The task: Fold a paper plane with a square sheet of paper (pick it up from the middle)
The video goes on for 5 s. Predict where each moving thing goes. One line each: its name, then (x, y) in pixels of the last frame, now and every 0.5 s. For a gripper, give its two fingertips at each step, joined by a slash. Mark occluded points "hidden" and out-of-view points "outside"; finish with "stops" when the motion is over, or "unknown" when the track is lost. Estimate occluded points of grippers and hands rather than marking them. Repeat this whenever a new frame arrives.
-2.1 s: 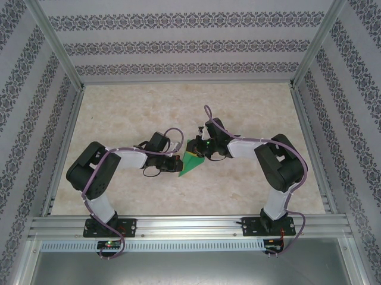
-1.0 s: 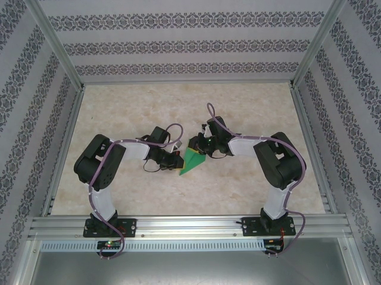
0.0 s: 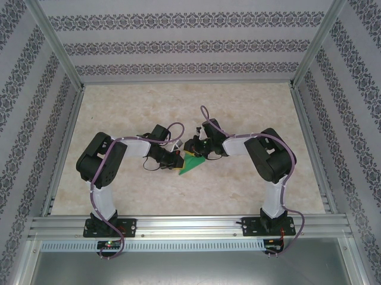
robot's left gripper: (183, 168)/(184, 168) (184, 168)/(184, 168) (184, 168)/(184, 168) (184, 168)/(184, 168) (183, 168)/(185, 168) (180, 170)/(184, 169) (184, 170)/(184, 170) (186, 174)/(186, 174) (184, 176)/(188, 177) (187, 167)/(188, 167) (191, 167)/(192, 167)
robot's right gripper: (183, 150)/(186, 151) (185, 142)/(187, 144) (184, 149)/(186, 151) (183, 150)/(185, 152) stops

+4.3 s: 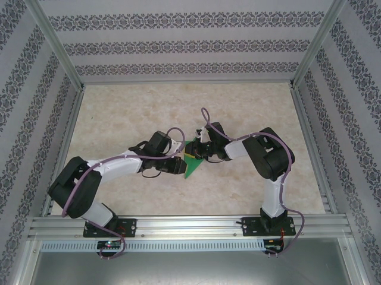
robot's left gripper: (184, 170)/(187, 170) (190, 165)/(191, 165) (190, 171)/(190, 171) (191, 174)/(191, 174) (191, 175)/(191, 175) (190, 183)/(190, 183) (189, 171)/(189, 171) (190, 172)/(190, 172) (187, 175)/(188, 175) (186, 181)/(186, 181) (192, 166)/(192, 166)

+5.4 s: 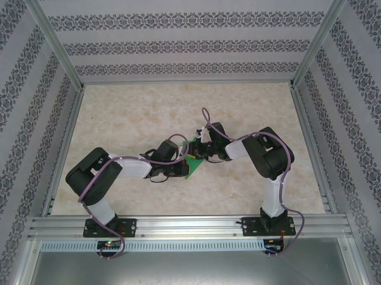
green folded paper: (193, 156) (195, 156) (195, 156) (195, 156) (193, 154) (192, 153) (192, 153) (192, 153) (192, 154) (189, 163) (188, 165)
robot's left gripper: (188, 172)/(188, 172) (188, 172)/(188, 172) (188, 172)/(188, 172) (188, 172)/(188, 172) (187, 170)/(187, 170) (187, 170)/(187, 170) (187, 170)/(187, 170) (187, 170)/(187, 170) (186, 173)/(186, 173) (181, 180)/(181, 180) (178, 180)/(178, 180)
robot's right gripper: (183, 153)/(185, 154) (190, 147)/(191, 147) (187, 160)/(187, 160) (188, 165)/(188, 165) (187, 160)/(187, 160) (189, 151)/(190, 152) (193, 143)/(194, 144) (196, 134)/(197, 134) (203, 128)/(204, 129) (186, 152)/(187, 153) (187, 157)/(188, 157)

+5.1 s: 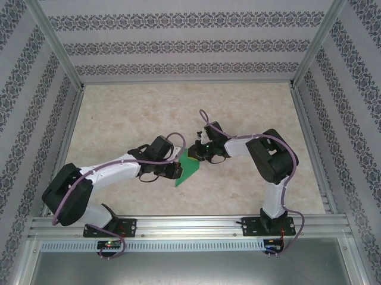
robot's left gripper: (180, 175)/(181, 175) (187, 164)/(188, 164) (185, 172)/(185, 172) (186, 174)/(187, 174) (184, 179)/(185, 179) (181, 186)/(183, 185) (179, 189)/(180, 189) (184, 192)/(186, 192) (180, 198)/(181, 198) (176, 166)/(179, 166) (176, 164)/(182, 163)
robot's right gripper: (187, 157)/(188, 157) (185, 156)/(186, 156) (185, 155)/(186, 156) (186, 158)/(188, 158) (186, 159)/(187, 160) (186, 160)/(187, 160) (186, 160)/(187, 160) (186, 160)/(187, 160) (186, 160)/(187, 160) (187, 151)/(192, 153) (196, 163)/(203, 167)

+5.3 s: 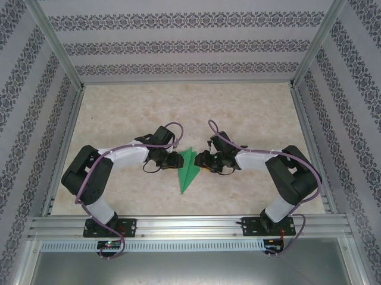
green folded paper: (188, 168) (188, 168) (188, 168) (188, 169) (188, 169) (187, 170) (187, 170) (187, 170) (186, 170) (191, 165) (197, 156)
robot's right gripper: (195, 165)/(201, 168) (195, 165)/(201, 168) (195, 165)/(201, 168) (196, 166)/(200, 168) (193, 170)/(197, 173) (191, 167)/(196, 169) (194, 166)/(199, 169) (190, 166)/(194, 169) (186, 163)/(191, 167) (185, 164)/(188, 166) (185, 163)/(185, 164)

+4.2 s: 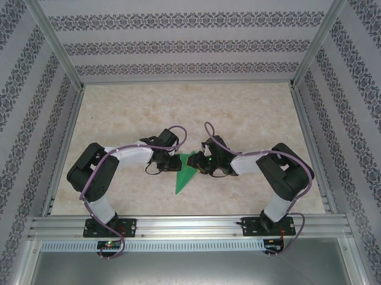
green folded paper: (186, 170) (193, 161) (200, 152) (200, 153) (195, 159) (190, 165) (189, 166) stops
robot's left gripper: (176, 170)/(179, 170) (176, 170)/(179, 170) (170, 162)/(176, 162) (147, 154)/(155, 152) (134, 155)/(142, 152) (136, 159)/(146, 156) (159, 161)/(169, 158) (164, 164)/(175, 160) (165, 164)/(176, 161) stops
robot's right gripper: (186, 165)/(191, 168) (184, 163)/(186, 165) (190, 159)/(190, 159) (226, 144)/(228, 144) (197, 157)/(200, 155) (182, 153)/(195, 152) (201, 162)/(205, 163) (195, 162)/(201, 164) (194, 165)/(198, 166) (199, 168)/(201, 170) (198, 162)/(201, 163)

